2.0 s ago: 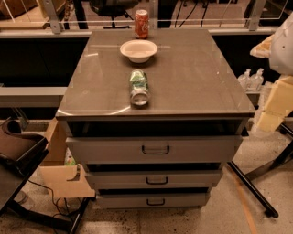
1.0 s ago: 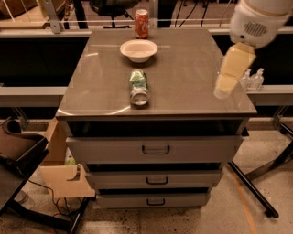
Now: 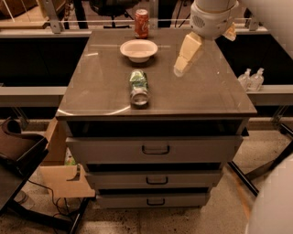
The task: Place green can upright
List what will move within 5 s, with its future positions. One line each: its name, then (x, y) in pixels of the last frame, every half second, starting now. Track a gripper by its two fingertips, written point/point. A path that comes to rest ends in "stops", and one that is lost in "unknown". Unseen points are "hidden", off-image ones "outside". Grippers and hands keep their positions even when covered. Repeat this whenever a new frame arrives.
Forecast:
robot gripper: (178, 74)/(233, 39) (171, 70)/(232, 42) (163, 69)/(224, 49) (153, 66)/(215, 60) (145, 64)/(208, 69) (141, 64)/(203, 68) (133, 67)/(195, 68) (129, 75)/(190, 69) (126, 82)/(186, 71) (119, 82)/(179, 71) (115, 82)/(174, 71)

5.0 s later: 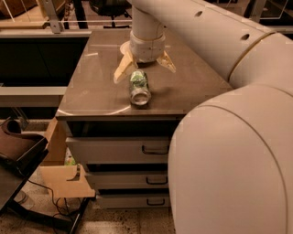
green can: (139, 88) (139, 88) (139, 88) (141, 87) (142, 86) (143, 84) (145, 82) (153, 70) (158, 63) (163, 59) (167, 55)
robot gripper: (115, 82)/(174, 71) (116, 84)/(170, 76) (123, 88)/(163, 82) (125, 89)/(160, 83) (128, 90)/(156, 83) (130, 89)/(154, 82) (132, 87)/(156, 80) (139, 72)/(161, 66) (145, 63)/(162, 57) (149, 58)/(160, 51) (154, 52)/(158, 45)

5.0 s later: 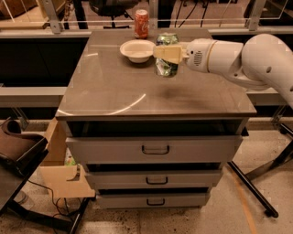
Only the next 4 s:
green can: (167, 55) (160, 54) (153, 55) (150, 61) (149, 67) (148, 74) (149, 77) stops
robot gripper: (154, 52)/(158, 45) (147, 53)/(155, 42) (139, 56)/(154, 41) (136, 62)/(152, 46) (135, 67)/(151, 53) (135, 73)/(151, 60) (136, 77)/(152, 64) stops

